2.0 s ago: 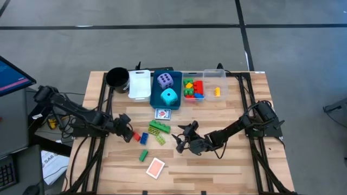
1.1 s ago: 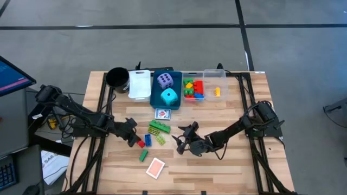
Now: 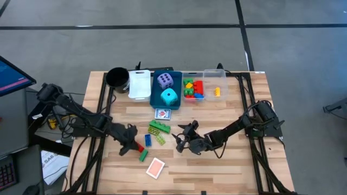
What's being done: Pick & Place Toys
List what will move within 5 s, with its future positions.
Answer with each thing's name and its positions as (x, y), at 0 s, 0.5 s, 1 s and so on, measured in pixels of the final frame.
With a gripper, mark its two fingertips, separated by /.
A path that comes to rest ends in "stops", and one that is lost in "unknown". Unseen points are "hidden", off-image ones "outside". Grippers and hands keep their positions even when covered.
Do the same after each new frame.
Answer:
small green toy brick: (144, 155) (144, 155) (144, 155) (144, 155) (147, 156) (152, 156) stops
robot's left gripper: (139, 150)/(139, 150) (131, 153)/(131, 153) (132, 155)/(132, 155) (135, 154)/(135, 154) (142, 158)/(142, 158) (149, 159)/(149, 159) (149, 150)/(149, 150) (147, 145)/(147, 145) stops
robot's right gripper: (172, 134)/(178, 125) (172, 133)/(178, 125) (172, 133)/(178, 125) (172, 132)/(178, 124) (172, 132)/(178, 124) (172, 135)/(177, 127) (172, 144)/(175, 134) (168, 137)/(171, 128) (170, 132)/(174, 123) (169, 132)/(173, 124) (161, 135)/(164, 127)

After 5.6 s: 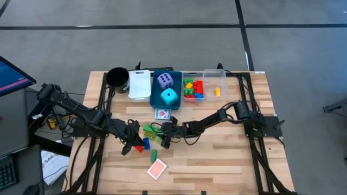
long green toy brick: (154, 129) (161, 120) (184, 97) (190, 86) (190, 86) (189, 87) stops
robot's left gripper: (145, 145)/(145, 145) (145, 145)/(145, 145) (145, 145)/(145, 145) (145, 145)/(145, 145) (144, 146)/(144, 146) (145, 146)/(145, 146) (149, 143)/(147, 149) (153, 137)/(150, 147) stops
robot's right gripper: (158, 134)/(160, 129) (163, 127)/(166, 122) (190, 103)/(195, 99) (193, 92)/(198, 89) (188, 93)/(198, 87) (181, 113)/(189, 105) (173, 143)/(181, 132) (173, 147)/(180, 136) (160, 152)/(166, 141) (160, 146)/(166, 136) (161, 145)/(166, 135)

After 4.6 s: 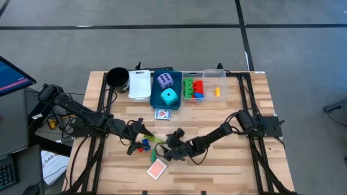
lime toy brick: (159, 141) (159, 141) (159, 140) (159, 138) (159, 139) (166, 132) (194, 124) (222, 115) (234, 109) stops
robot's right gripper: (161, 145)/(166, 135) (161, 145)/(166, 135) (160, 144)/(164, 134) (161, 143)/(163, 138) (161, 144)/(163, 139) (167, 136)/(169, 130) (195, 119)/(199, 114) (213, 99)/(215, 98) (213, 115)/(219, 112) (223, 119)/(230, 118) (225, 117)/(230, 117)

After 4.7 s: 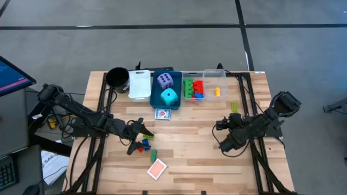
robot's left gripper: (154, 136)/(151, 147) (154, 137)/(151, 146) (156, 135)/(152, 145) (156, 136)/(153, 144) (155, 137)/(152, 146) (153, 143)/(148, 152) (151, 146)/(147, 155) (151, 148)/(146, 157) (148, 153)/(142, 162) stops
robot's right gripper: (225, 117)/(231, 116) (225, 117)/(231, 117) (225, 117)/(232, 117) (224, 118)/(231, 117) (226, 114)/(233, 113) (228, 111)/(234, 110) (228, 109)/(235, 109) (230, 110)/(235, 109) (230, 111)/(235, 110) (226, 111)/(230, 110) (222, 111)/(227, 110)

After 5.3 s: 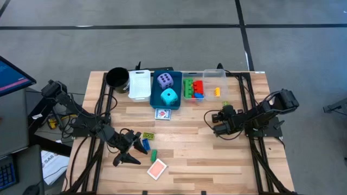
lime toy brick: (226, 106) (225, 106) (224, 106) (224, 106) (224, 106) (224, 107) (222, 106) (219, 108) (217, 103) (216, 94) (209, 89)
robot's right gripper: (221, 110)/(225, 110) (223, 107)/(227, 106) (221, 110)/(229, 108) (221, 111)/(231, 109) (220, 110)/(229, 110) (219, 111)/(228, 110) (220, 111)/(224, 111) (218, 112)/(222, 112) (215, 108)/(219, 107) (214, 99)/(219, 98) (214, 88)/(219, 87)

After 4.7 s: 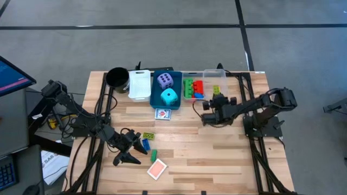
lime toy brick: (216, 90) (203, 88) (196, 87) (196, 88) (196, 88) (196, 88) hidden hidden hidden (192, 92) (193, 93)
robot's left gripper: (147, 155)/(141, 164) (147, 153)/(142, 162) (150, 148)/(145, 157) stops
robot's right gripper: (214, 94)/(219, 93) (206, 87)/(212, 85) (203, 83)/(211, 80) (195, 92)/(201, 88) (195, 92)/(201, 88) (195, 92)/(200, 87) (192, 93)/(197, 88) (191, 89)/(193, 87) (196, 84)/(196, 84) (193, 86)/(195, 83) (195, 89)/(201, 85)

